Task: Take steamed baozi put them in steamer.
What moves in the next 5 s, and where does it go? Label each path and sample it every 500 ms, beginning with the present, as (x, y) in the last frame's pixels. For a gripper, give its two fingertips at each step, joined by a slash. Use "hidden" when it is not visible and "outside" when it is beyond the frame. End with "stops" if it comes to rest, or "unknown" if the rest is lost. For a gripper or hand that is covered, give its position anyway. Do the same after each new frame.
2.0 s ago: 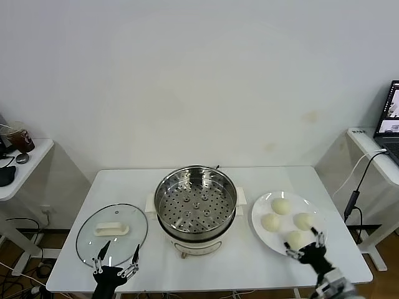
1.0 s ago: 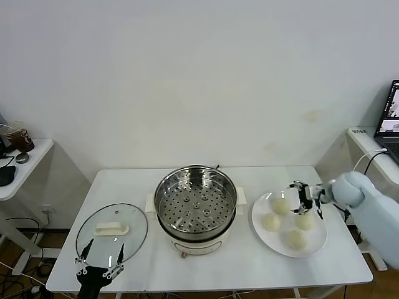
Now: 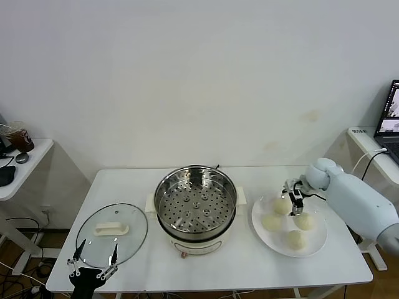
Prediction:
white steamed baozi: (281, 206) (281, 206) (281, 202) (269, 180) (226, 161) (197, 181) (193, 187) stops
robot's left gripper: (85, 240)/(116, 244) (82, 239)/(113, 243) (82, 238)/(113, 242) (83, 232)/(114, 237) (77, 230)/(109, 234) (71, 232)/(104, 235) (71, 233)/(104, 236) (70, 232)/(103, 235) (71, 228)/(104, 231) (76, 229)/(107, 233) (76, 233)/(108, 237)
robot's right gripper: (281, 197)/(287, 215) (281, 201)/(284, 212) (281, 199)/(284, 208) (265, 165)/(269, 174) (210, 162)/(218, 171) (193, 180)/(204, 185) (189, 185)/(201, 188) (185, 178)/(206, 184) (224, 160)/(240, 178) (268, 186)/(277, 207) (275, 207)/(284, 227)

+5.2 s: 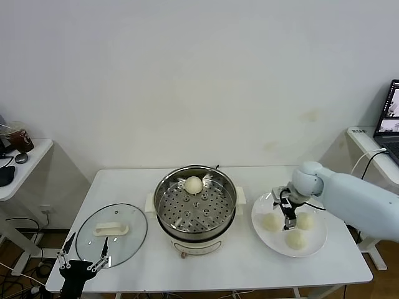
white steamed baozi: (271, 222) (271, 222) (271, 221) (274, 204) (247, 176) (206, 181) (180, 195) (176, 202) stops
robot's left gripper: (74, 233)/(106, 237) (71, 234)/(103, 237) (71, 234)/(103, 237) (71, 229)/(104, 233) (76, 222)/(108, 227) (72, 218)/(104, 223) (69, 218)/(102, 222) (68, 218)/(100, 222) (67, 217)/(99, 221) (75, 219)/(107, 223) (75, 223)/(108, 227)
robot's right gripper: (273, 210)/(282, 231) (269, 211)/(275, 231) (269, 215)/(273, 228) (274, 201)/(278, 210) (245, 166)/(248, 178) (198, 177)/(201, 189) (179, 194)/(180, 205) (174, 196)/(175, 211) (202, 177)/(208, 198) (279, 193)/(290, 215) (298, 218)/(308, 242)

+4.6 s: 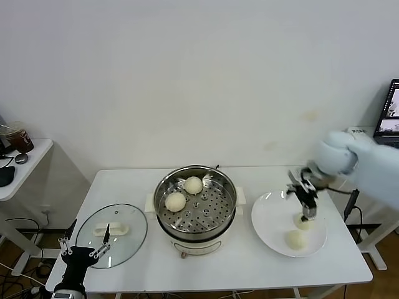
white steamed baozi: (295, 240) (295, 240) (295, 240) (296, 239) (266, 219) (236, 198) (211, 184) (204, 200) (197, 215) (196, 218) (196, 218)
robot's left gripper: (76, 219)/(108, 224) (75, 224)/(107, 228) (72, 226)/(104, 230) (71, 226)/(103, 230) (70, 224)/(103, 228) (68, 221)/(101, 225) (62, 220)/(96, 223) (57, 222)/(91, 224) (57, 223)/(91, 225) (56, 221)/(90, 224) (64, 218)/(97, 222)
robot's right gripper: (286, 199)/(298, 222) (299, 221)/(309, 245) (295, 226)/(303, 248) (293, 232)/(298, 247) (293, 222)/(297, 234) (259, 172)/(263, 184) (201, 182)/(212, 192) (186, 210)/(199, 215) (188, 218)/(206, 221) (190, 193)/(214, 202) (249, 170)/(264, 190)

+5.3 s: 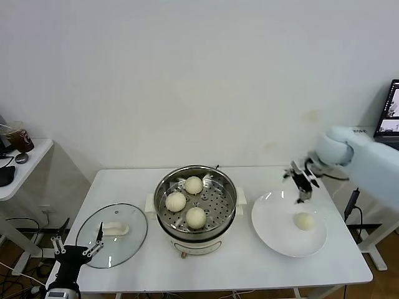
white steamed baozi: (304, 221) (304, 221) (304, 221) (301, 208) (297, 194) (253, 170) (218, 182) (213, 190) (215, 196) stops
robot's left gripper: (68, 218)/(100, 222) (69, 221)/(101, 225) (65, 221)/(98, 225) (63, 222)/(96, 226) (65, 218)/(98, 222) (70, 211)/(103, 216) (66, 210)/(100, 214) stops
robot's right gripper: (281, 181)/(292, 202) (304, 202)/(311, 223) (303, 210)/(309, 229) (302, 215)/(305, 227) (302, 201)/(305, 211) (258, 165)/(260, 176) (215, 180)/(217, 191) (213, 188)/(216, 199) (214, 190)/(217, 204) (214, 181)/(219, 203) (223, 166)/(220, 191)

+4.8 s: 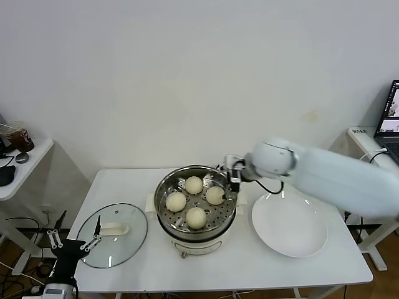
glass lid with cream handle: (112, 235) (112, 235) (112, 235) (112, 235) (112, 235) (112, 235) (112, 235) (107, 235) (94, 229) (105, 203) (152, 190)
robot's left gripper: (65, 211)/(99, 216) (70, 214)/(103, 218) (83, 215)/(115, 220) (79, 215)/(104, 225) (101, 222)/(108, 237) (105, 218)/(109, 232) (109, 210)/(111, 224) (108, 213)/(109, 218) (98, 210)/(98, 212) (79, 181)/(81, 183) (136, 165)/(137, 168)
robot's right gripper: (216, 175)/(218, 199) (235, 151)/(225, 175) (285, 164)/(261, 178) (352, 212)/(321, 214) (362, 239)/(330, 236) (356, 248)/(325, 245) (349, 250)/(318, 247) (342, 250)/(312, 248) (335, 247)/(306, 245) (323, 244)/(295, 245) (304, 243)/(278, 246)

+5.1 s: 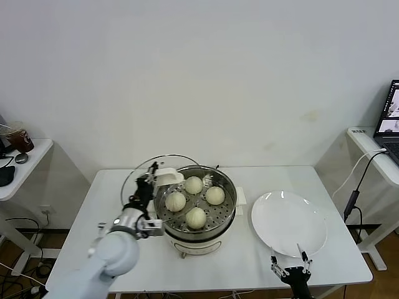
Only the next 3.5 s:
glass lid with cream handle: (163, 188) (188, 193) (195, 197) stops
robot's left gripper: (147, 164)/(148, 166) (182, 166)/(182, 169) (192, 171)/(192, 173) (193, 174)/(193, 176) (194, 175)/(194, 178) (191, 178)/(197, 193) (153, 201)/(179, 218) (119, 247)/(148, 251)
robot's right gripper: (302, 243)/(276, 246) (294, 244)/(269, 247) (291, 244)/(266, 247) (291, 245)/(266, 248) (290, 245)/(266, 248) (289, 245)/(264, 248) (290, 245)/(265, 250) (293, 250)/(267, 255)

